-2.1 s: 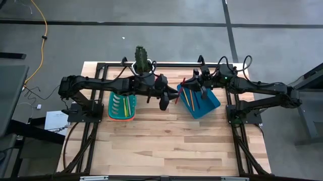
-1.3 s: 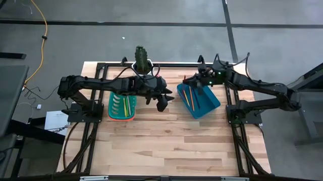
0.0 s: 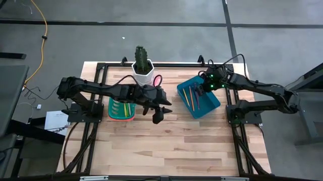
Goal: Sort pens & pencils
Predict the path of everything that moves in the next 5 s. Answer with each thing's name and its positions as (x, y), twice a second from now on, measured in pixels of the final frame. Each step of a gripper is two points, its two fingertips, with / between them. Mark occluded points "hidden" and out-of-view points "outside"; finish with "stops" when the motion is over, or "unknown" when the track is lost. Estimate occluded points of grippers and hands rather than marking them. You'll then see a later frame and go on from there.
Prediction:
red pencil: (197, 98) (192, 99) (189, 100) stops
robot's left gripper: (172, 105)/(172, 111) (171, 106)/(171, 112) (169, 85)/(170, 92) (149, 73)/(152, 79) (148, 77)/(150, 83) (139, 80)/(140, 86) (129, 81)/(130, 87) (129, 80)/(130, 87) (124, 76)/(127, 82) (131, 78)/(133, 83) (127, 68)/(129, 73)
robot's right gripper: (195, 90)/(195, 90) (194, 89)/(196, 89) (184, 88)/(184, 87) (180, 84)/(179, 82) (163, 80)/(164, 78) (158, 74)/(160, 73) (157, 79)/(159, 77) (154, 81)/(157, 79) (155, 77)/(158, 76) stops

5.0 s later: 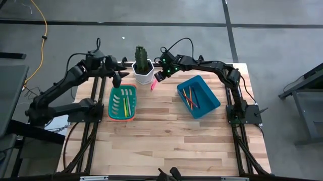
robot's right gripper: (158, 78)/(160, 77) (156, 75)/(158, 74) (158, 70)/(160, 70) (157, 66)/(157, 66) (159, 64)/(159, 64) (157, 65)/(157, 65) (156, 67)/(156, 67) (155, 66)/(155, 66) (153, 69)/(153, 69) (152, 70)/(152, 70) (150, 73)/(150, 73)

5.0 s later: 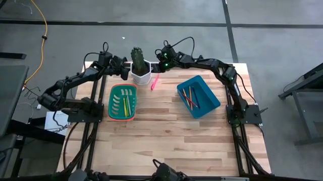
robot's left gripper: (131, 70)/(131, 70) (130, 70)/(130, 70) (129, 69)/(129, 69) (128, 69)/(128, 69) (125, 69)/(125, 69) (126, 72)/(126, 72) (125, 74)/(125, 74) stops
robot's right gripper: (150, 73)/(150, 73) (149, 73)/(149, 73) (148, 75)/(148, 75) (147, 77)/(147, 77) (153, 75)/(153, 75) (155, 80)/(156, 78) (157, 81)/(158, 79) (157, 79)/(157, 76) (153, 78)/(154, 75) (154, 75)/(154, 75) (153, 72)/(153, 72)

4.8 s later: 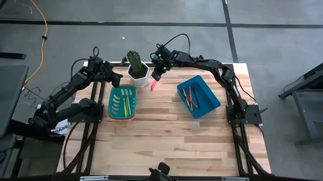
robot's left gripper: (122, 76)/(123, 76) (123, 76)/(123, 76) (123, 76)/(124, 76) (124, 76)/(124, 76) (124, 76)/(124, 76) (124, 76)/(124, 76) (124, 76)/(124, 77) (124, 77)/(124, 77) (124, 77)/(124, 77) (124, 77)/(124, 77) (130, 83)/(130, 83)
robot's right gripper: (153, 74)/(153, 74) (155, 74)/(155, 74) (154, 72)/(154, 72) (155, 73)/(155, 73) (156, 76)/(156, 76) (156, 78)/(156, 78) (153, 79)/(153, 79) stops

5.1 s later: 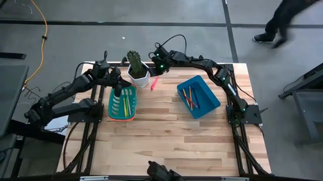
robot's right gripper: (151, 78)/(151, 78) (148, 75)/(148, 75) (143, 79)/(143, 79) (142, 78)/(142, 78) (149, 77)/(149, 77) (154, 80)/(154, 80) (153, 82)/(153, 82) (153, 81)/(153, 81) (153, 83)/(154, 83) (148, 80)/(149, 80) (143, 86)/(144, 86)

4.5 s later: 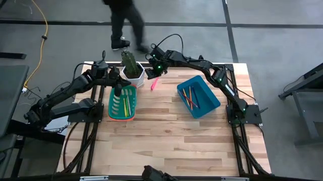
robot's left gripper: (131, 83)/(131, 83) (131, 84)/(131, 84) (131, 85)/(131, 85) (137, 89)/(137, 89) (147, 91)/(147, 91) (162, 87)/(162, 87) (162, 81)/(162, 81) (162, 80)/(162, 80) (161, 82)/(162, 82) (160, 79)/(160, 79) (156, 79)/(156, 79)
robot's right gripper: (148, 79)/(149, 79) (144, 87)/(145, 86) (137, 76)/(137, 76) (133, 70)/(132, 69) (150, 70)/(148, 68) (188, 51)/(185, 49) (197, 49)/(194, 47) stops

